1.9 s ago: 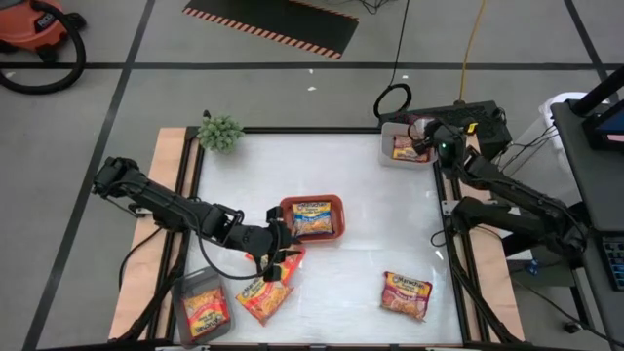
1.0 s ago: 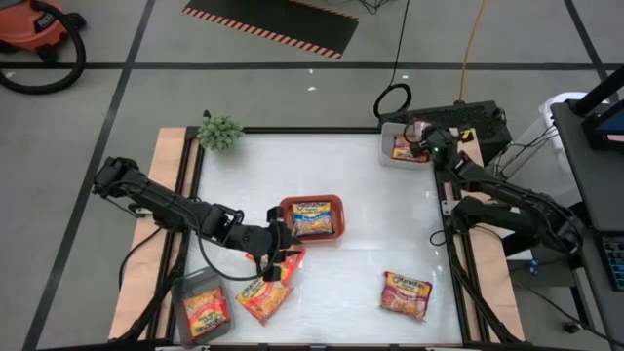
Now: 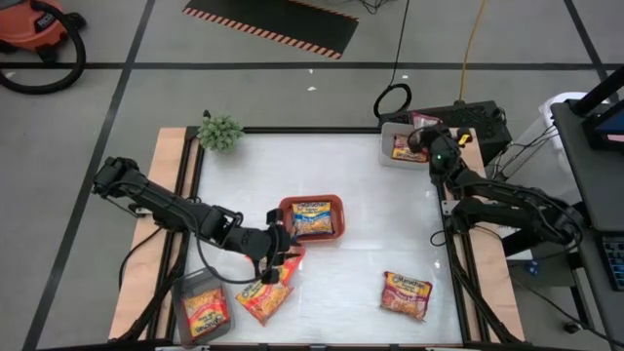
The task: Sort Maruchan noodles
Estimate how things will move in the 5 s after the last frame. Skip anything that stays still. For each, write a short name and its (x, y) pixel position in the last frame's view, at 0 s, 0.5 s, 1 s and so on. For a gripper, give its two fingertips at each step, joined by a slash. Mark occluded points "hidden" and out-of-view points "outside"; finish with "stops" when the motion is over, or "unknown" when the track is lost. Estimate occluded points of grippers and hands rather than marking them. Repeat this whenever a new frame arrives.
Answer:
maroon ramen packet with white label: (425, 128) (419, 132) (414, 134) (405, 144) (407, 147) stops
robot's right gripper: (438, 120)/(438, 120) (429, 131)/(429, 130) (417, 132)/(421, 130) (408, 137)/(412, 134) (413, 137)/(417, 135) (408, 146)/(412, 144) (403, 137)/(407, 135) (400, 144)/(404, 143) (396, 140)/(399, 139) (399, 145)/(403, 144) (394, 144)/(397, 142)

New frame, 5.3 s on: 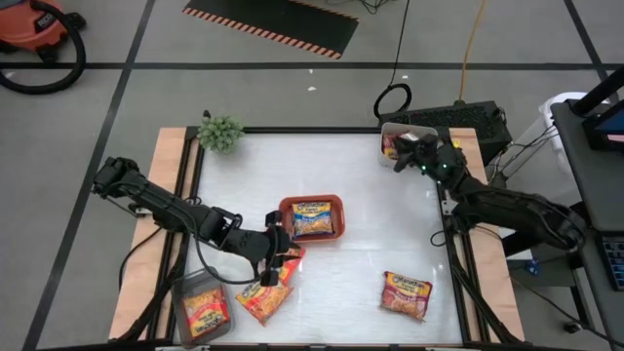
red-orange ramen packet: (278, 256) (278, 256) (278, 256) (278, 256) (278, 256) (278, 254) (277, 252) (276, 251) (275, 251) (271, 255) (251, 277)
robot's left gripper: (300, 249)/(300, 257) (299, 251)/(299, 260) (284, 258)/(285, 266) (264, 269)/(266, 277) (252, 263)/(258, 270) (248, 248)/(255, 259) (248, 246)/(255, 257) (248, 245)/(252, 253) (252, 243)/(252, 244) (252, 252)/(252, 252) (240, 269)/(240, 269)
robot's right gripper: (392, 138)/(395, 137) (370, 171)/(371, 168) (362, 197)/(361, 193) (358, 218)/(357, 214) (360, 227)/(358, 223) stops

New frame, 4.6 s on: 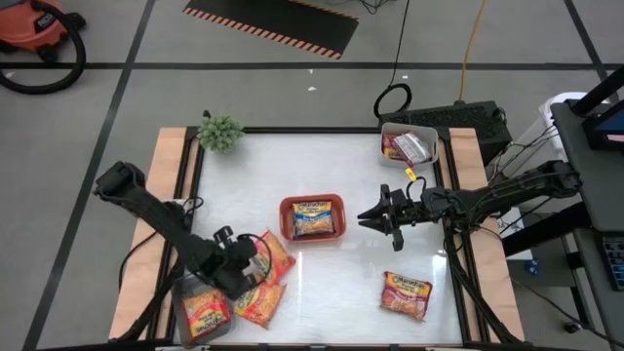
red-orange ramen packet: (269, 257) (246, 282) (215, 302) (191, 301) (190, 296) (192, 297) (194, 300) (196, 303) (202, 313) stops
robot's left gripper: (251, 255)/(251, 255) (235, 278)/(235, 278) (193, 311)/(193, 311) (170, 310)/(170, 310) (169, 290)/(168, 294) (165, 286)/(164, 294) (187, 298)/(186, 305) (196, 288)/(198, 294) (205, 302)/(206, 309) (218, 293)/(220, 299) (234, 280)/(235, 286)
robot's right gripper: (358, 223)/(358, 218) (358, 223)/(358, 219) (358, 224)/(358, 219) (358, 224)/(358, 219) (358, 224)/(358, 219) (358, 224)/(358, 219) (358, 222)/(357, 217) (358, 222)/(357, 217) (358, 222)/(357, 217) (358, 220)/(357, 215) (373, 255)/(373, 251)

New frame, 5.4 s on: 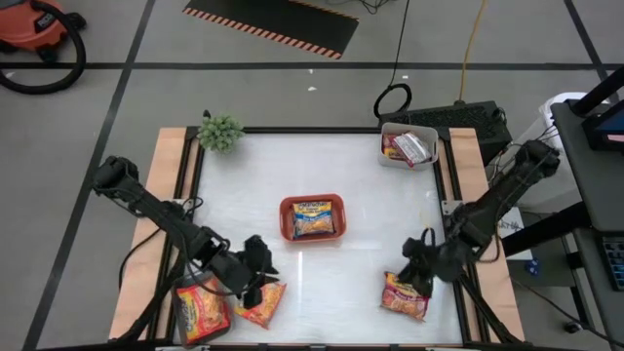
maroon and yellow ramen packet: (406, 295) (406, 295) (406, 295) (405, 296) (403, 297) (399, 283) (392, 260) (385, 236) (387, 207) (392, 174) (399, 148)
robot's left gripper: (278, 274)/(278, 280) (290, 270)/(290, 277) (291, 272)/(291, 279) (297, 262)/(296, 269) (303, 245)/(302, 252) (299, 230)/(299, 237) (300, 219)/(300, 225) (301, 209)/(301, 215) stops
robot's right gripper: (396, 282)/(397, 278) (430, 296)/(432, 289) (430, 295)/(428, 280) (425, 293)/(424, 284) (429, 302)/(425, 289) (418, 291)/(417, 287) (413, 277)/(413, 277) (405, 244)/(405, 244) (408, 209)/(408, 209) (413, 168)/(413, 168) (420, 130)/(420, 130)

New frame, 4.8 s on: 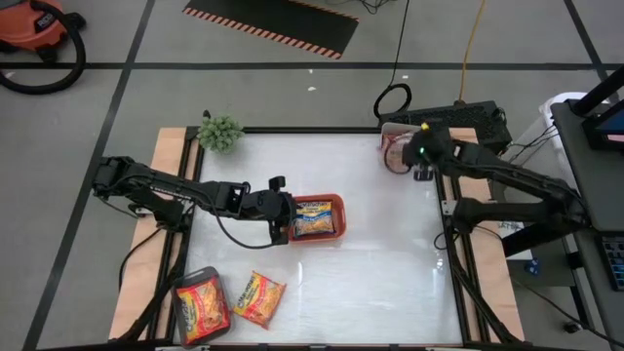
robot's left gripper: (302, 208)/(303, 215) (303, 208)/(303, 215) (303, 208)/(304, 214) (303, 209)/(303, 215) (302, 210)/(303, 216) (298, 211)/(299, 218) (296, 212)/(297, 218) (296, 211)/(297, 218) (296, 211)/(297, 218) (296, 213)/(296, 219) (283, 231)/(283, 237)
robot's right gripper: (415, 143)/(415, 143) (417, 125)/(417, 125) (415, 128)/(415, 128) (421, 126)/(424, 120) (385, 128)/(389, 123) (384, 122)/(384, 122) (399, 123)/(399, 123) (401, 120)/(401, 120) (412, 129)/(412, 129) (402, 127)/(402, 127) (375, 189)/(375, 189)

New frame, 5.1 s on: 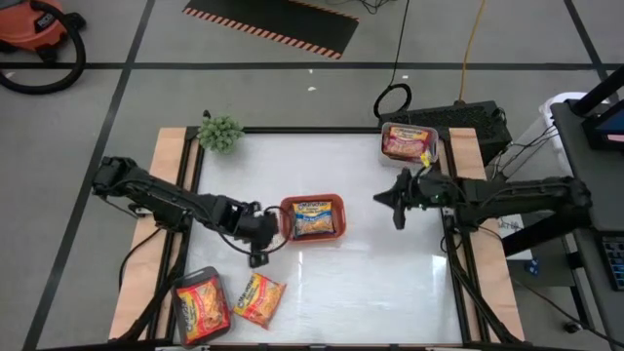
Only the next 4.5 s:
orange ramen packet: (259, 299) (259, 299) (259, 299) (259, 299) (260, 299) (264, 300) (272, 301) (280, 292) stops
robot's left gripper: (271, 236)/(272, 242) (242, 262)/(243, 267) (239, 282)/(241, 287) (244, 285)/(246, 290) (245, 285)/(248, 290) (250, 287)/(252, 292) (261, 285)/(263, 290) (285, 269)/(286, 275) (256, 274)/(257, 281) (253, 269)/(254, 289)
robot's right gripper: (374, 196)/(374, 196) (368, 212)/(368, 212) (361, 230)/(361, 230) (359, 242)/(359, 242) (359, 246)/(359, 246) stops

